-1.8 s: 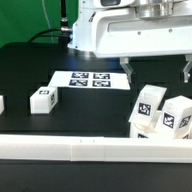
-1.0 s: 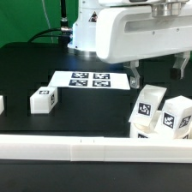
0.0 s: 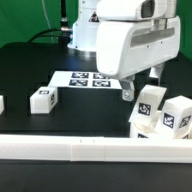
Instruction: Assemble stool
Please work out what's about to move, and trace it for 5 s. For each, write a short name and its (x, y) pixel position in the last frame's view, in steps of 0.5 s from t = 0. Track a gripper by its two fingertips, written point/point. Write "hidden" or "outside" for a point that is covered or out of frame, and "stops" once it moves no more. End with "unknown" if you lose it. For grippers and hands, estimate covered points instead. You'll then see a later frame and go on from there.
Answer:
white tagged stool leg: (147, 107) (147, 107) (145, 108) (144, 108) (142, 108) (141, 107) (140, 106) (140, 105) (140, 104) (142, 103) (141, 103)
white tagged stool leg: (175, 119) (175, 119) (175, 119) (175, 119) (175, 119) (175, 119) (174, 119) (172, 119) (170, 120) (167, 120) (167, 119)
gripper: (132, 98)/(150, 88) (138, 95)/(148, 90) (133, 95)/(149, 91) (133, 93)/(153, 93) (136, 92)/(156, 95) (139, 91)/(154, 95) (144, 92)/(149, 97) (147, 92)/(146, 97) (151, 92)/(142, 97) (155, 92)/(142, 96) (156, 70)/(141, 76)

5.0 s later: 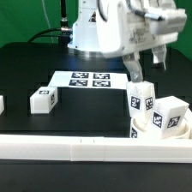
gripper: (156, 70)/(141, 76) (151, 70)/(149, 75) (123, 62)/(141, 69) (113, 64)/(143, 67) (92, 65)/(125, 67) (66, 68)/(101, 68) (53, 71)/(90, 71) (18, 81)/(53, 80) (21, 93)/(54, 93) (26, 95)/(58, 94) (23, 91)/(54, 95)

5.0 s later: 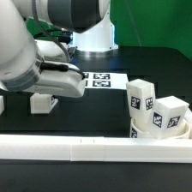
white tagged stool leg: (44, 99) (44, 99) (44, 99) (48, 94) (59, 82) (65, 73) (71, 71) (92, 63) (119, 62) (152, 57) (172, 57)
gripper: (23, 91)/(54, 95) (27, 90)/(58, 91) (27, 93)/(58, 94) (31, 97)/(52, 98) (36, 96)/(52, 97) (54, 70)/(70, 73) (58, 71)/(75, 74) (91, 52)/(107, 55) (109, 53)/(126, 54) (143, 48)/(161, 48) (171, 41)/(190, 40)

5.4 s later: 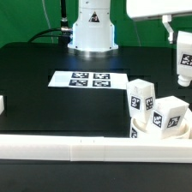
white tagged stool leg: (141, 103) (141, 103) (141, 103) (141, 103) (141, 103) (142, 102) (142, 101) (140, 102) (137, 102) stops
white tagged stool leg: (167, 119) (167, 119) (167, 119) (167, 119) (167, 119) (167, 118) (168, 117) (165, 118) (161, 118) stops
white tagged stool leg: (188, 58) hidden (190, 76) (189, 80) (187, 85) (186, 90) (187, 92) (185, 92) (182, 91) (178, 89) (178, 90)
round white stool seat: (160, 131) (160, 131) (160, 131) (160, 131) (160, 131) (160, 130) (160, 129) (158, 129) (155, 130) stops
gripper: (178, 43)/outside outside outside (186, 60)/outside (179, 71)/outside (177, 74)/outside (181, 77)/outside (180, 77)/outside (175, 77)/outside (172, 74)/(190, 74) (167, 74)/(188, 74)

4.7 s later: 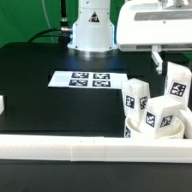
white tagged stool leg: (136, 102) (136, 102) (136, 102) (134, 102) (130, 102) (129, 102) (122, 102) (119, 101) stops
white tagged stool leg: (160, 119) (160, 119) (160, 119) (159, 118) (157, 117) (156, 117) (146, 118) (142, 117) (141, 118) stops
white tagged stool leg: (177, 88) (179, 91) (179, 92) (175, 95) (171, 97) (170, 98) (163, 98) (157, 98) (155, 99) (153, 99) (151, 100)
round white stool seat: (154, 130) (154, 130) (154, 130) (152, 129) (149, 129) (147, 129) (140, 129) (136, 129) stops
gripper: (167, 73)/(187, 73) (169, 75)/(189, 75) (169, 77)/(189, 77) (167, 80)/(187, 80) (161, 82)/(180, 83) (160, 83)/(180, 83) (153, 83)/(173, 83) (148, 83)/(168, 83) (144, 79)/(180, 79) (144, 75)/(184, 74) (142, 70)/(182, 70)

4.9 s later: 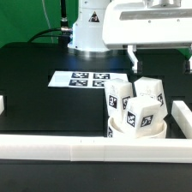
white tagged stool leg: (119, 102) (119, 102) (119, 102) (119, 102) (119, 102) (119, 102) (119, 102) (118, 102) (117, 101) (121, 101) (125, 101)
white tagged stool leg: (140, 119) (140, 119) (140, 119) (140, 119) (140, 119) (140, 119) (140, 119) (138, 118) (136, 117) (141, 117) (144, 117)
white tagged stool leg: (151, 100) (151, 100) (151, 100) (151, 100) (151, 100) (151, 100) (151, 100) (151, 100) (151, 100) (157, 101) (162, 101)
round white stool seat: (137, 130) (137, 130) (137, 130) (137, 130) (137, 130) (137, 130) (137, 130) (135, 129) (134, 129) (138, 128) (141, 128)
gripper: (142, 73)/(182, 73) (139, 75)/(179, 75) (139, 72)/(179, 72) (139, 77)/(177, 75) (138, 79)/(169, 75) (139, 82)/(159, 76) (145, 89)/(165, 82) (150, 88)/(160, 84) (148, 87)/(162, 85) (148, 86)/(168, 87) (154, 85)/(173, 89)

